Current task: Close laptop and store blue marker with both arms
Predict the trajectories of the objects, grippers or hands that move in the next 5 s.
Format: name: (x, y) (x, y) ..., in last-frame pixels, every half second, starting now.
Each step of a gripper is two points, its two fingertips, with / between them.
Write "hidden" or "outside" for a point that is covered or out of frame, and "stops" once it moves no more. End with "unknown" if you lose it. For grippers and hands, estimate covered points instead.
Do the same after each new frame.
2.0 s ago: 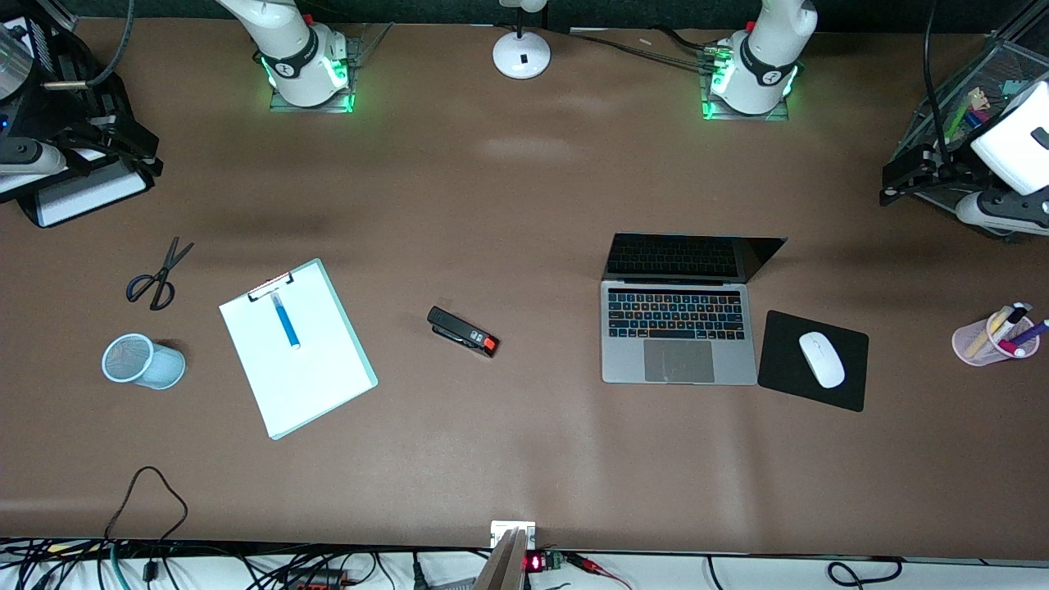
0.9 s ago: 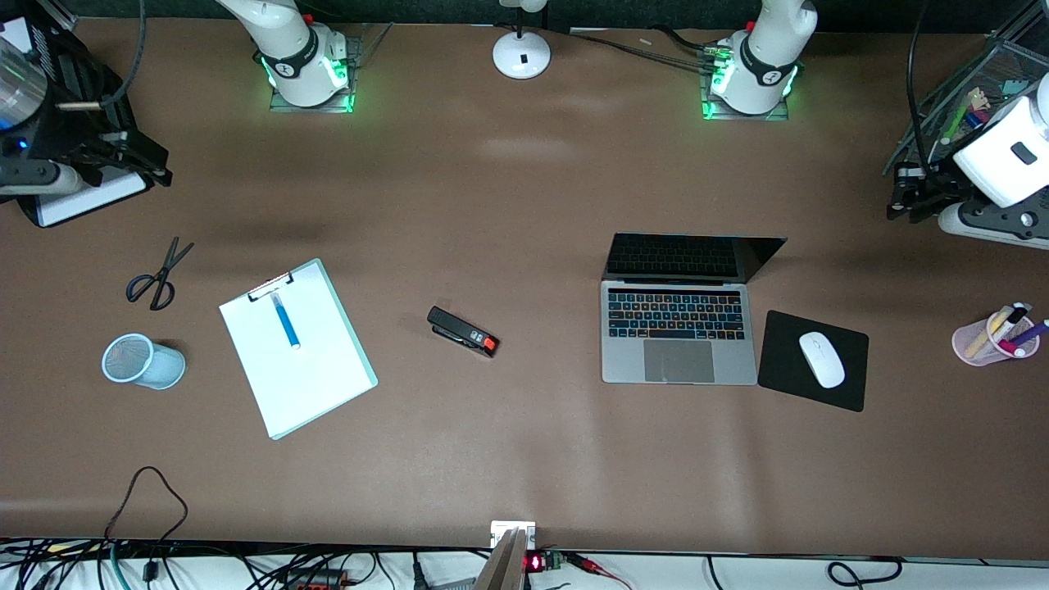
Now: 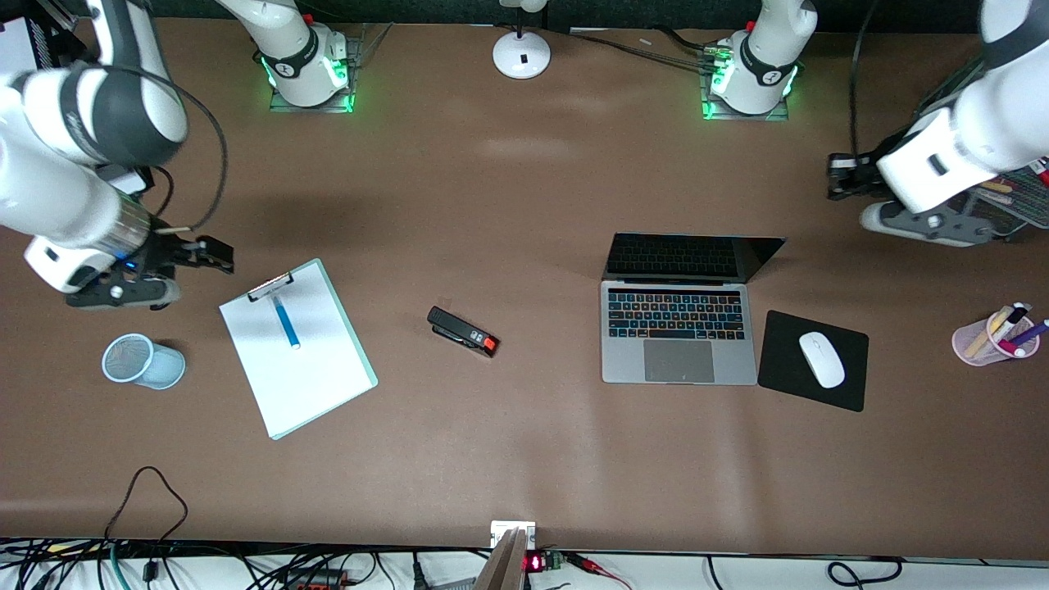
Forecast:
blue marker: (285, 320) (285, 320) (285, 320) (285, 320) (285, 320) (285, 320) (271, 329) (220, 344) (119, 348) (100, 354) (96, 361)
silver laptop: (682, 308) (682, 308) (682, 308) (682, 309) (680, 320) (679, 330) stops
robot's left gripper: (827, 194)/(828, 195) (747, 205)/(747, 205) (693, 211)/(693, 212) (680, 225)/(681, 225) (689, 255)/(689, 255) (692, 302)/(692, 302) (690, 344)/(691, 344) (677, 364)/(678, 364) (679, 376)/(680, 376) (681, 378)/(681, 378) (711, 354)/(712, 354)
robot's right gripper: (175, 276)/(229, 270) (222, 313)/(269, 296) (260, 330)/(300, 308) (273, 343)/(300, 326) (279, 350)/(301, 336) (282, 349)/(299, 339) (287, 347)/(294, 343) (241, 361)/(249, 357) (181, 368)/(189, 361) (124, 369)/(131, 360) (102, 380)/(109, 372)

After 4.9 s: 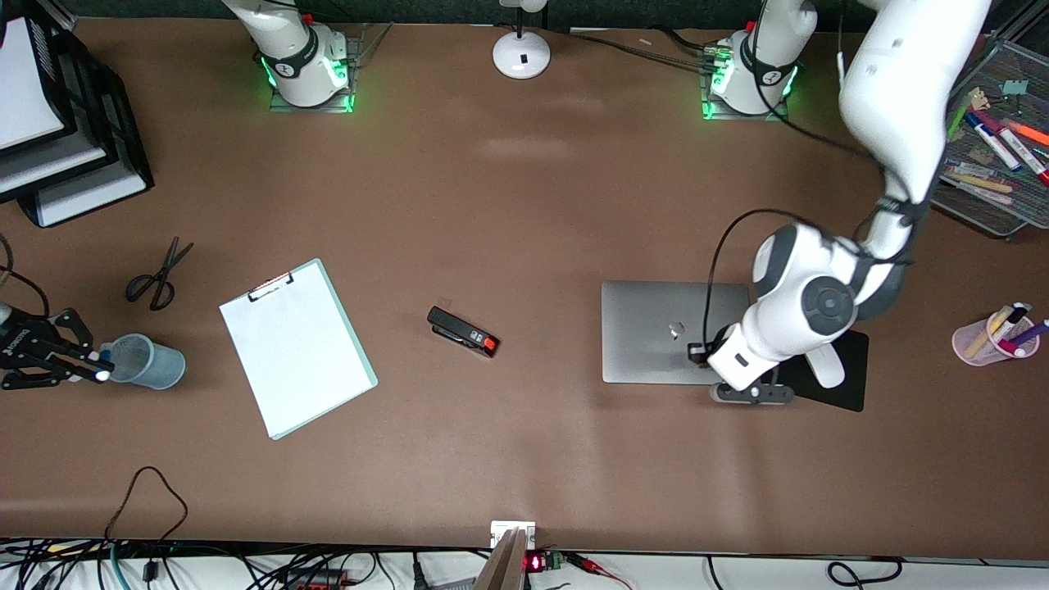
blue marker: (97, 361) (94, 364) (108, 362) (126, 358) (140, 356) stops
robot's left gripper: (698, 366)/(699, 366) (737, 313)/(738, 313) (764, 245)/(787, 248) (768, 220)/(833, 230) (829, 200)/(896, 210) (870, 204)/(936, 215) (869, 207)/(936, 218) (865, 220)/(930, 230) (873, 220)/(939, 230) stops
robot's right gripper: (108, 379)/(115, 370) (103, 383)/(110, 374) (119, 377)/(125, 368) (128, 365)/(133, 356) (121, 379)/(142, 337) (139, 379)/(158, 336) (133, 340)/(160, 308) (136, 268)/(176, 253) (123, 205)/(180, 204) (123, 180)/(185, 186) (104, 171)/(168, 178)

